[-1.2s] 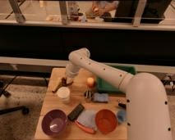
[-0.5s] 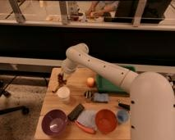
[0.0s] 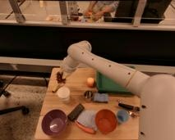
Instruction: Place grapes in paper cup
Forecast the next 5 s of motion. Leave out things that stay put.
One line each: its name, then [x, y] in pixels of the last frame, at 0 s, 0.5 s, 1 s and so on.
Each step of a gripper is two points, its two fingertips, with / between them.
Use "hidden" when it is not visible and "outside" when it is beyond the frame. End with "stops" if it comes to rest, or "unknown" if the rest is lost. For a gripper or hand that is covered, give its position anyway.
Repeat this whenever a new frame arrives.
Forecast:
bunch of dark red grapes: [61, 78] [61, 77] [61, 80] [61, 82] [62, 83] [62, 86] [62, 89] [61, 92] [60, 93] [61, 93] [62, 94]
robot's right gripper: [61, 75]/[61, 74] [62, 74]/[62, 73] [62, 77]/[62, 76] [62, 79]/[62, 78] [64, 80]/[63, 79] [64, 83]/[63, 82] [63, 87]/[62, 86] [62, 90]/[61, 89] [61, 91]/[60, 90] [62, 91]/[61, 90] [65, 94]/[60, 87]

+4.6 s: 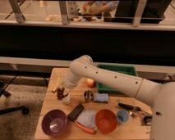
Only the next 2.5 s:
robot's right gripper: [62, 91]/[61, 90] [66, 95]/[60, 86] [69, 97]/[60, 83] stops

